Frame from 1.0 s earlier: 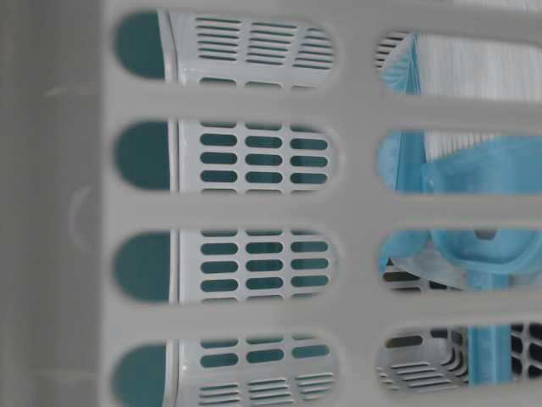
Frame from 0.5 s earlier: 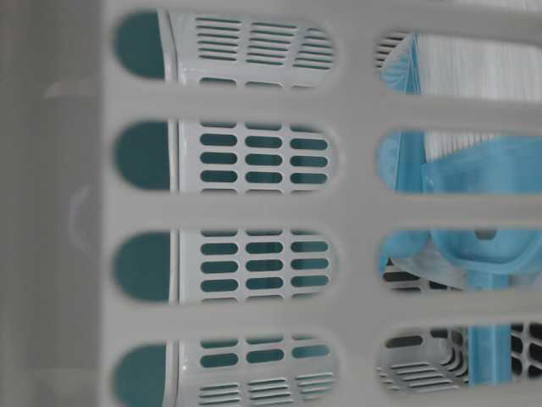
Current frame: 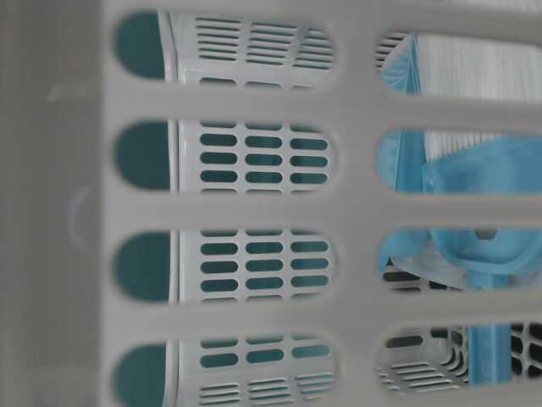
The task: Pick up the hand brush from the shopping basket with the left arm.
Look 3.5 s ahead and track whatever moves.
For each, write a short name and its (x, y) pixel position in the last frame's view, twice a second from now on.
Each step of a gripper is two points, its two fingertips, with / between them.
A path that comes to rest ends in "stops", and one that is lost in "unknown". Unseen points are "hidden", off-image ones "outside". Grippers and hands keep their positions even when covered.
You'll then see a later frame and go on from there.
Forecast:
blue hand brush with white bristles: (488, 195) (488, 195) (488, 195) (488, 195) (487, 195) (405, 191) hidden hidden
black robot gripper: outside (221, 386)/(226, 346) (468, 366)/(454, 345) (540, 356)/(521, 341) (540, 346)/(529, 339) (483, 352)/(474, 337) outside outside

